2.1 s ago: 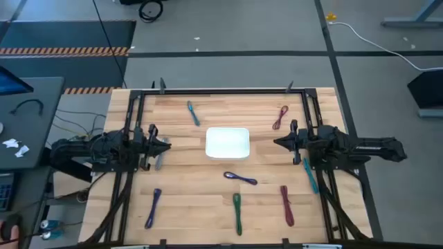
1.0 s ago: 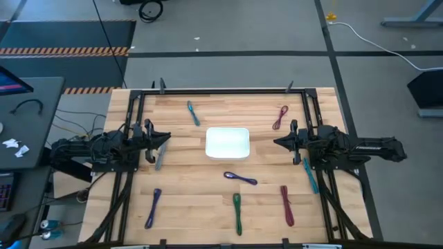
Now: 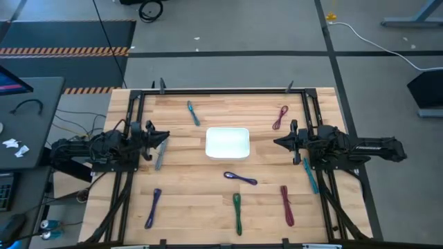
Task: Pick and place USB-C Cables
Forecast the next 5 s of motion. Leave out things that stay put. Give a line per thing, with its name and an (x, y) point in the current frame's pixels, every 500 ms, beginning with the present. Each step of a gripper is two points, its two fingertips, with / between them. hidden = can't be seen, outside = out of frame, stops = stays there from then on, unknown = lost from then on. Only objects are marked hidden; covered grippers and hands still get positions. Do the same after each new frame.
navy coiled cable: (240, 178) (240, 178) (240, 178) (240, 178) (240, 178) (240, 178) (240, 182) (236, 174) (227, 148) stops
robot's left gripper: (169, 133)/(169, 134) (170, 140)/(169, 141) stops
robot's right gripper: (274, 141)/(274, 141) (274, 141)/(274, 141) (290, 125)/(290, 124) (277, 163)/(277, 163) (262, 187)/(260, 182) (248, 185)/(249, 174) (249, 184)/(249, 179) (243, 178)/(243, 177) (232, 149)/(232, 149) (229, 150)/(229, 148) (232, 142)/(232, 136)

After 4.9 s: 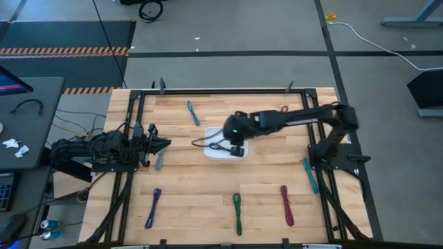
teal coiled cable: (311, 176) (311, 176) (311, 176) (311, 176) (307, 176) (291, 173) (248, 156) (223, 142) stops
robot's right gripper: (229, 141)/(230, 136) (259, 166)/(260, 160) (281, 192)/(282, 188) (309, 183)/(316, 175) (306, 183)/(313, 178) (294, 180)/(295, 180) (242, 155)/(242, 154) (224, 146)/(224, 145) (227, 142)/(227, 137) (238, 162)/(239, 156) (275, 209)/(276, 204)

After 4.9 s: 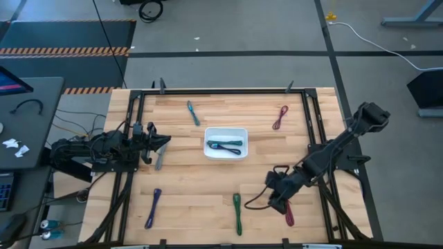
long maroon coiled cable: (287, 205) (288, 205) (288, 205) (289, 201) (246, 167) (224, 136) stops
robot's right gripper: (269, 205)/(270, 200) (286, 212)/(293, 205) (283, 205)/(291, 200) (286, 201)/(287, 200) (239, 163)/(239, 162) (218, 136)/(218, 135) (226, 141)/(226, 138) (220, 136)/(221, 130) (237, 162)/(238, 155) (276, 124)/(282, 119) (274, 119)/(284, 118)

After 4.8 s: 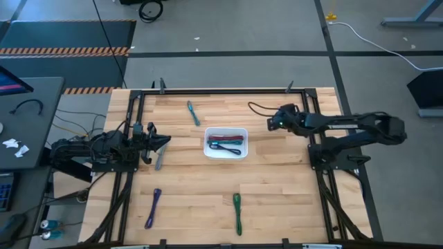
short maroon coiled cable: hidden hidden (258, 121) (232, 129) (225, 139) (224, 149) (224, 154) stops
robot's left gripper: (171, 138)/(170, 139) (171, 138)/(170, 139) (171, 138)/(170, 139) (171, 138)/(170, 138) (170, 136)/(170, 137) (170, 136)/(170, 137) (170, 136)/(170, 137) (168, 131)/(168, 132) (172, 126)/(172, 126) (172, 133)/(174, 134) (165, 142)/(174, 144)
robot's right gripper: (273, 118)/(285, 116) (273, 120)/(281, 119) (265, 123)/(266, 122) (235, 128)/(236, 127) (220, 147)/(220, 147) (226, 149)/(226, 148) (220, 140)/(221, 132) (207, 153)/(207, 144) (209, 143)/(210, 135) (210, 144)/(211, 136) (212, 151)/(211, 143)

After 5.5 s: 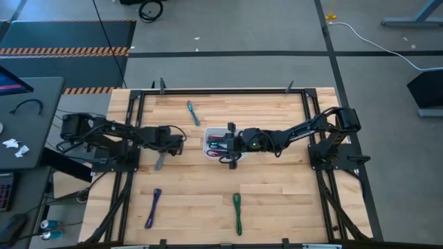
gray coiled cable: (163, 154) (177, 149) (196, 146) (224, 147) (224, 150) stops
robot's left gripper: (163, 147)/(170, 148) (175, 145)/(175, 145) (214, 140)/(215, 141) (238, 149)/(237, 150) (230, 144)/(230, 147) (219, 138)/(220, 145) (179, 158)/(184, 165) (151, 197)/(159, 201) (146, 203)/(158, 207) (152, 205)/(161, 207) (178, 196)/(178, 197)
robot's right gripper: (212, 151)/(212, 143) (229, 142)/(230, 134) (250, 132)/(252, 124) (256, 132)/(258, 124) (254, 133)/(257, 126) (254, 133)/(256, 126) (252, 139)/(253, 132) (243, 138)/(244, 131) (241, 140)/(242, 133) (241, 140)/(242, 133) (243, 148)/(243, 141)

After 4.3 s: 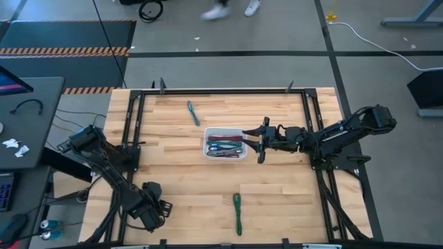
long blue coiled cable: hidden hidden hidden (225, 134) (223, 139) (222, 143) hidden (222, 143) stops
green coiled cable: (237, 214) (237, 214) (237, 214) (237, 214) (237, 214) (237, 214) (237, 214) (237, 214) (237, 214) (236, 214) (218, 207)
robot's left gripper: (151, 205)/(161, 208) (158, 206)/(160, 206) (213, 161)/(214, 161) (229, 134)/(229, 135) (227, 143)/(227, 144) (221, 138)/(221, 145) (215, 152)/(217, 160) (230, 197)/(236, 205) (228, 192)/(238, 196) (226, 197)/(232, 199) (226, 198)/(226, 198)
robot's right gripper: (241, 140)/(242, 133) (241, 141)/(242, 134) (253, 152)/(253, 144) (264, 156)/(264, 148) (261, 157)/(261, 149) (260, 152)/(260, 144) (259, 160)/(259, 152) (266, 177)/(264, 168) (272, 181)/(270, 172) stops

